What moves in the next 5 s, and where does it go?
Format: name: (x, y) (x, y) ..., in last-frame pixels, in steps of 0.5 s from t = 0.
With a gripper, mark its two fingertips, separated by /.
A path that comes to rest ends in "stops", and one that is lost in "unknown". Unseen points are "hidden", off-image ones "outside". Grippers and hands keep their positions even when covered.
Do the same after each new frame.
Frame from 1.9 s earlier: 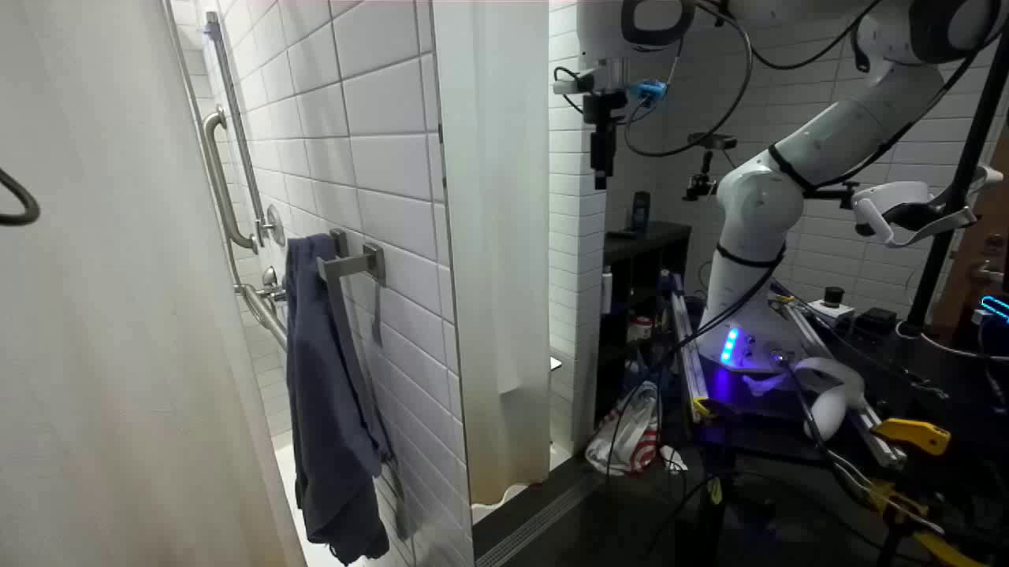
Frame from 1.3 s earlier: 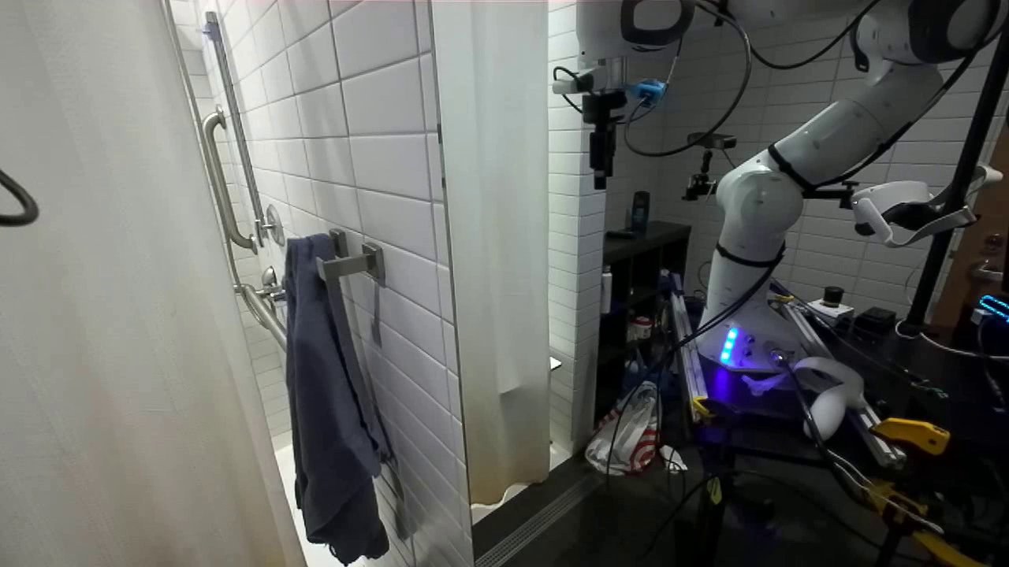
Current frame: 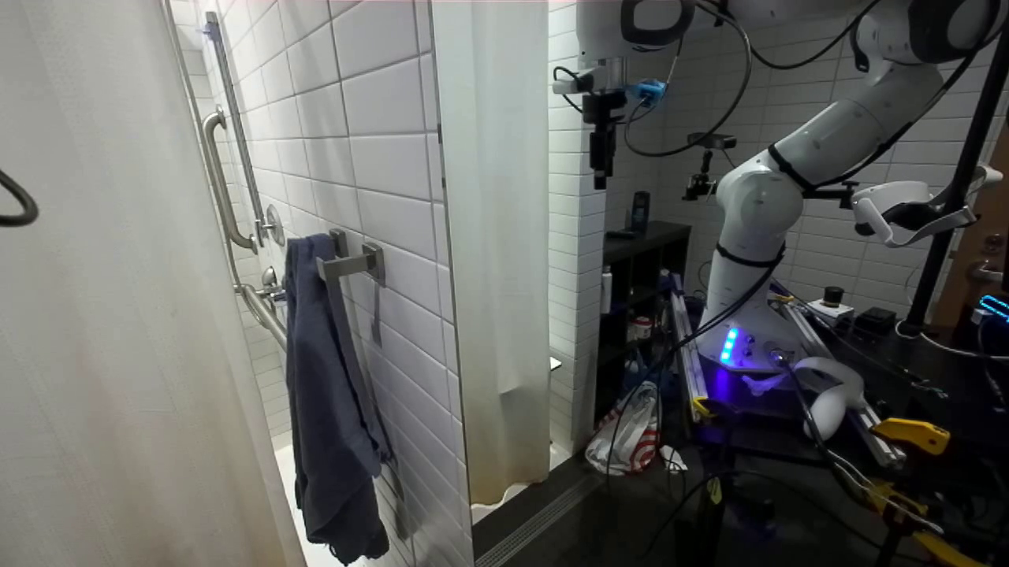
gripper: outside outside outside (0, 192)/(50, 200) (0, 178)/(80, 184) (0, 178)/(80, 184) (0, 178)/(81, 184) (14, 171)/(106, 174) (60, 159)/(150, 161) (97, 148)/(178, 151) (105, 141)/(184, 144)

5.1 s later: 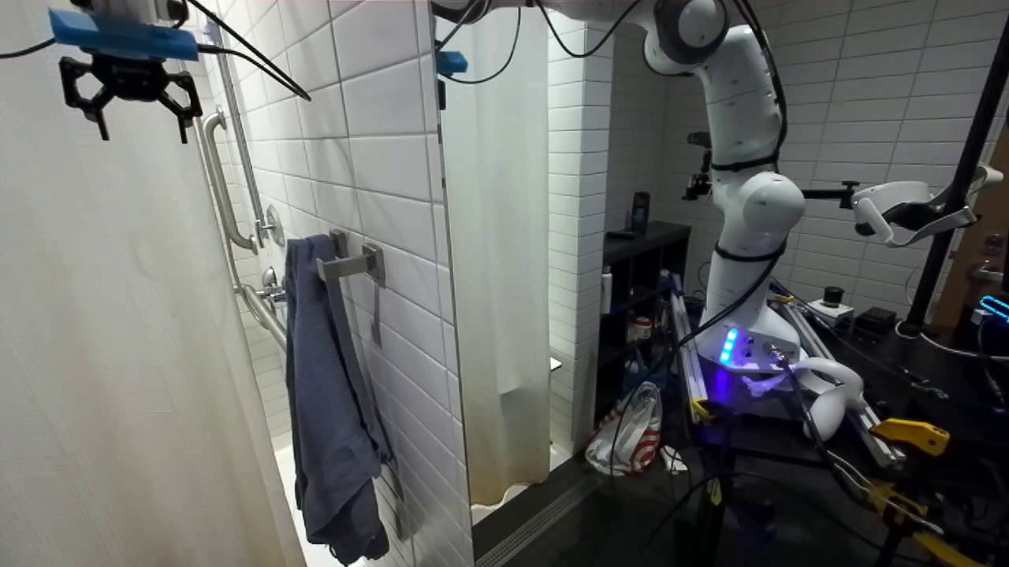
gripper: (106, 140)/(184, 143) (107, 140)/(186, 143) (119, 150)/(195, 151) (137, 160)/(209, 162) (148, 166)/(216, 168) (159, 168)/(222, 166) (170, 171)/(228, 163) (175, 171)/(230, 161) (177, 174)/(232, 164) (181, 178)/(231, 166) (189, 179)/(227, 169)

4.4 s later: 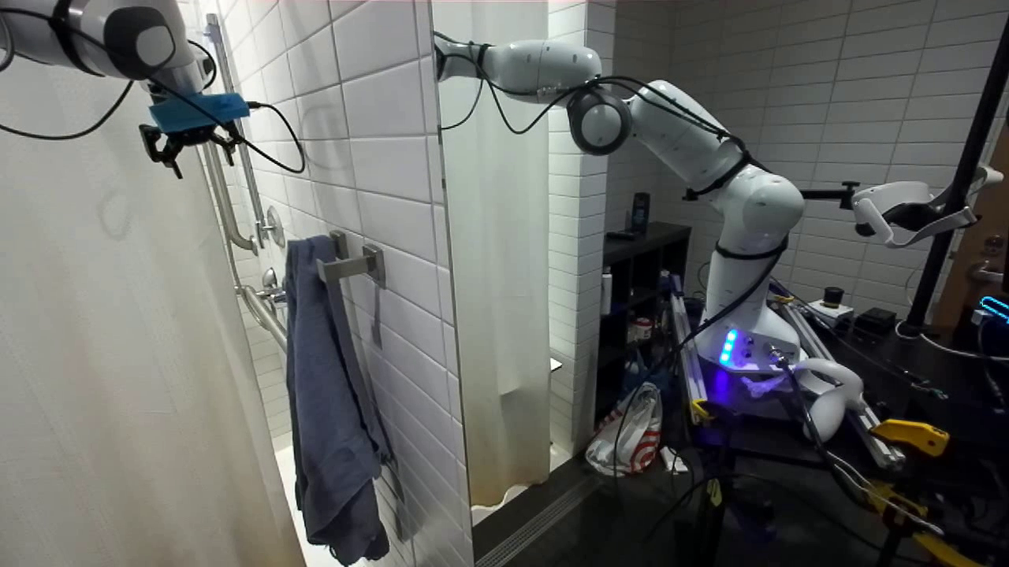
white shower curtain: (117, 299) (117, 299) (117, 299) (116, 300) (113, 303) (109, 309) (102, 319) (97, 327) (88, 344) (77, 366) (71, 392)
gripper: (180, 178)/(232, 165) (187, 179)/(228, 168) (195, 179)/(225, 171) (195, 181)/(215, 175) (181, 184)/(192, 181) (158, 186)/(164, 185) (134, 187)/(140, 187) (117, 189)/(123, 189) (84, 191)/(90, 191) (49, 193)/(55, 193) (21, 193)/(27, 194)

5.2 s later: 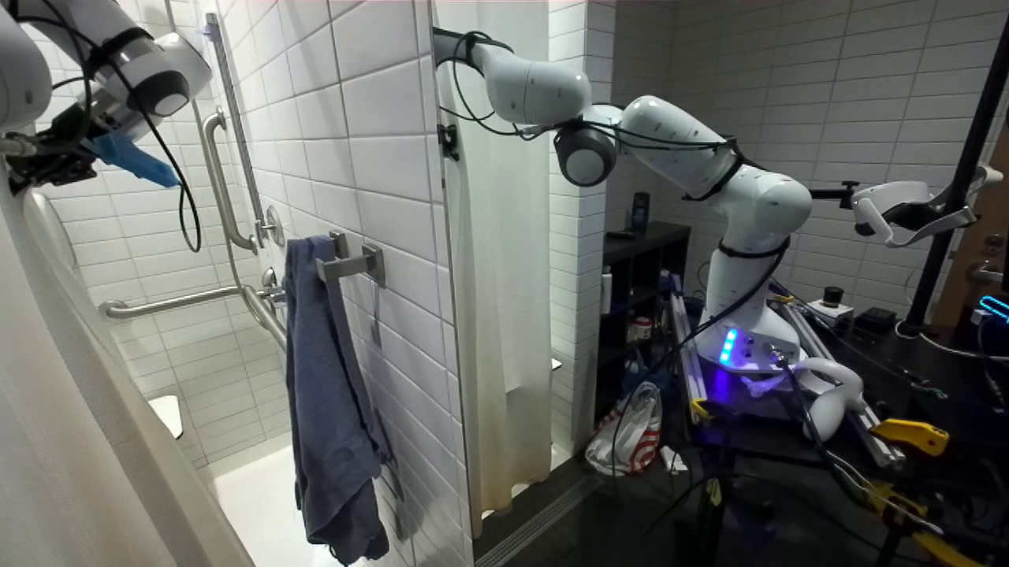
white shower curtain: (69, 402) (66, 419) (62, 437) (55, 455) (49, 464) (48, 465) (48, 466) (46, 470) (44, 472) (45, 470) (44, 480)

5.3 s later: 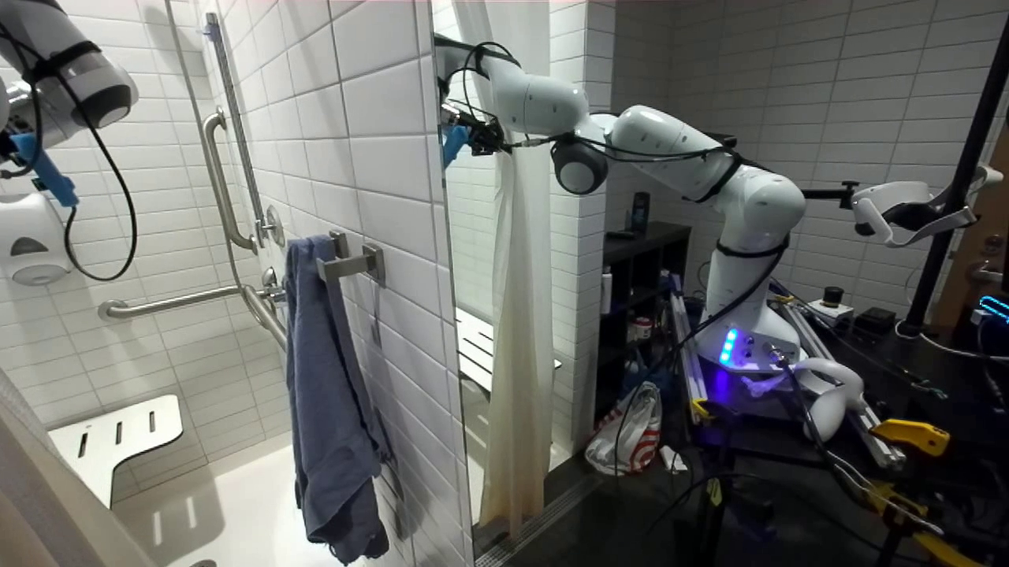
white shower curtain: (39, 493) hidden hidden hidden hidden (16, 548) hidden hidden hidden hidden hidden

